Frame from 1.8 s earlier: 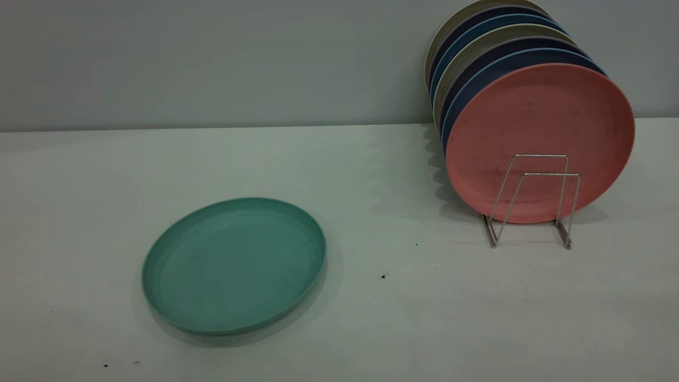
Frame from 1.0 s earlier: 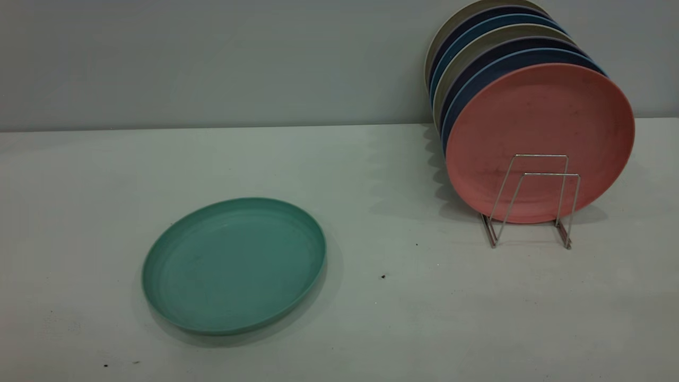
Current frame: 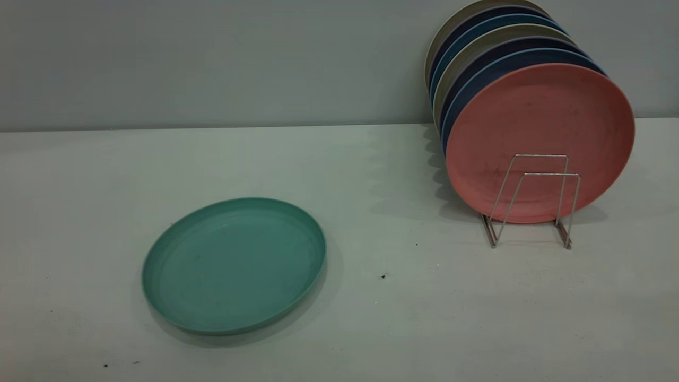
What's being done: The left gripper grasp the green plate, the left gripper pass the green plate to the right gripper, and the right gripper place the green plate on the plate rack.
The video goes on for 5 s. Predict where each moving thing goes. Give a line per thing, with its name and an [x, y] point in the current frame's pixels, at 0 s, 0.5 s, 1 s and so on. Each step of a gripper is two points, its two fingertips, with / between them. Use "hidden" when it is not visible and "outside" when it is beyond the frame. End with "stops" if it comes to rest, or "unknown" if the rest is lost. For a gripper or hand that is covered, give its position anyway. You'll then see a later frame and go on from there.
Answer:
green plate: [234, 265] [234, 265] [234, 265] [234, 265] [234, 265] [234, 265] [234, 265] [234, 265] [236, 265] [240, 257] [246, 231]
robot's left gripper: outside outside outside outside/[9, 138] [36, 226]/[78, 214] [115, 261]/[145, 247] [140, 265]/[169, 250] [151, 262]/[176, 249] [159, 268]/[181, 254] [171, 266]/[172, 266] [170, 214]/[171, 213]
robot's right gripper: outside outside outside [457, 135]/[497, 136] [408, 163]/[448, 168] [406, 161]/[447, 166] [407, 154]/[449, 159] [408, 152]/[449, 157] [407, 152]/[449, 157] [403, 147]/[445, 155] [399, 151]/[435, 166]

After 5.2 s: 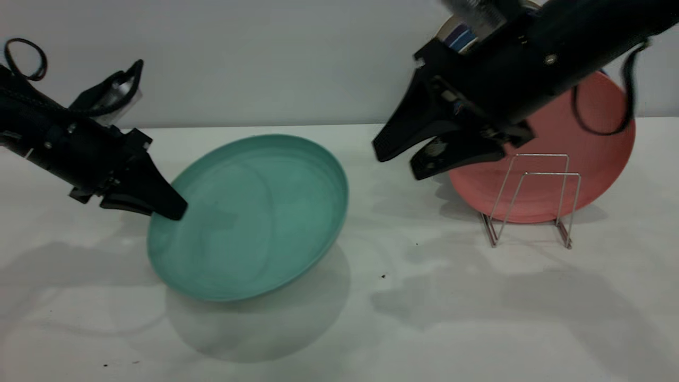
green plate: [248, 218] [268, 228] [283, 236] [287, 235] [291, 233] [290, 231] [293, 225] [384, 174] [492, 40] [512, 54] [532, 69]
robot's left gripper: [179, 210]/[180, 210] [214, 217]/[214, 216] [215, 217]/[215, 217] [215, 218]/[216, 218] [224, 216]/[224, 215] [229, 213]/[232, 212] [225, 188]/[248, 174] [206, 71]/[223, 59] [192, 46]/[209, 36] stops
robot's right gripper: [381, 150]/[414, 169] [356, 166]/[386, 189] [366, 155]/[392, 180] [381, 158]/[406, 179] [343, 193]/[369, 213] [351, 207]/[358, 212] [359, 202]/[364, 204] [433, 136]/[435, 135] outside outside [575, 12]/[576, 5]

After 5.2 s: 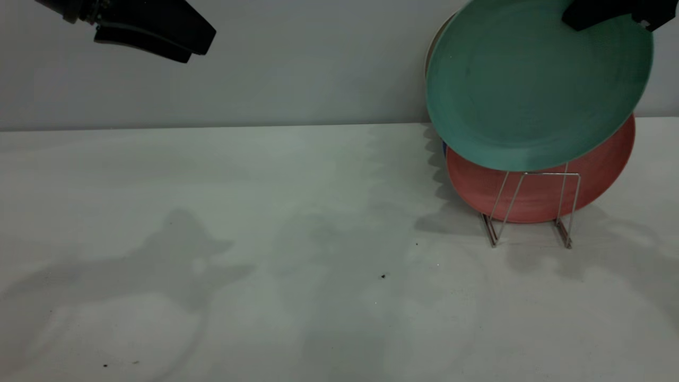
green plate: [540, 74] [544, 83] [547, 94] [545, 159] stops
robot's left gripper: [191, 47]/[208, 38] [191, 48]/[208, 38] [190, 49]/[207, 39] [189, 45]/[206, 36] outside outside outside outside outside outside outside
robot's right gripper: [574, 17]/[575, 10] [582, 31]/[582, 25] [579, 47]/[579, 38] [580, 48]/[582, 23] outside outside outside outside outside outside outside

